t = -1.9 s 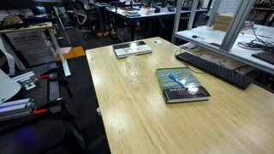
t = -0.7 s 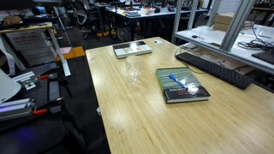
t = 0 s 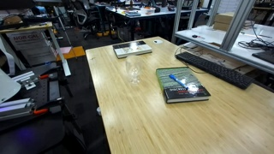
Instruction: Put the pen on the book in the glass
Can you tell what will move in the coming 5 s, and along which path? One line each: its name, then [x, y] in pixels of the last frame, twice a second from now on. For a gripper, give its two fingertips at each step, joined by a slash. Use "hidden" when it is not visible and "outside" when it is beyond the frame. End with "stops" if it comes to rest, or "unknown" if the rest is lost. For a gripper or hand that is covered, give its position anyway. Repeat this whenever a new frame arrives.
gripper: outside [104, 11]/[115, 3] [151, 35]/[163, 24] [162, 44]/[175, 35] [162, 55]/[176, 47] [169, 64]/[182, 58] [171, 73]/[181, 66] [171, 76]/[182, 69] [169, 80]/[180, 74] [169, 80]/[180, 75] [172, 82]/[180, 78]

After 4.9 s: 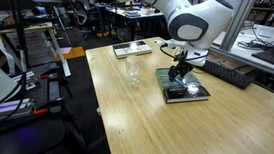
blue pen: [179, 82] [180, 72] [181, 63] [182, 53] [179, 47] [174, 45] [167, 39] [158, 41] hidden hidden hidden
gripper: [171, 81]/[181, 77] [175, 80]/[178, 79] [175, 76]/[176, 75] [178, 52]/[179, 51] [174, 47]/[175, 46] [170, 45]/[172, 44] [164, 38]/[165, 37] [154, 37]/[156, 37] [129, 42]/[131, 41] [112, 47]/[114, 46] [113, 41]/[115, 40]

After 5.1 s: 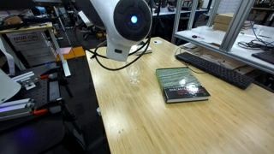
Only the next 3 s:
gripper: [114, 39]/[116, 38] [124, 37]/[125, 36] [130, 45]/[132, 44] [129, 52]/[134, 51] [130, 60]/[144, 57] [134, 55]/[152, 52] [137, 58]/[158, 57]

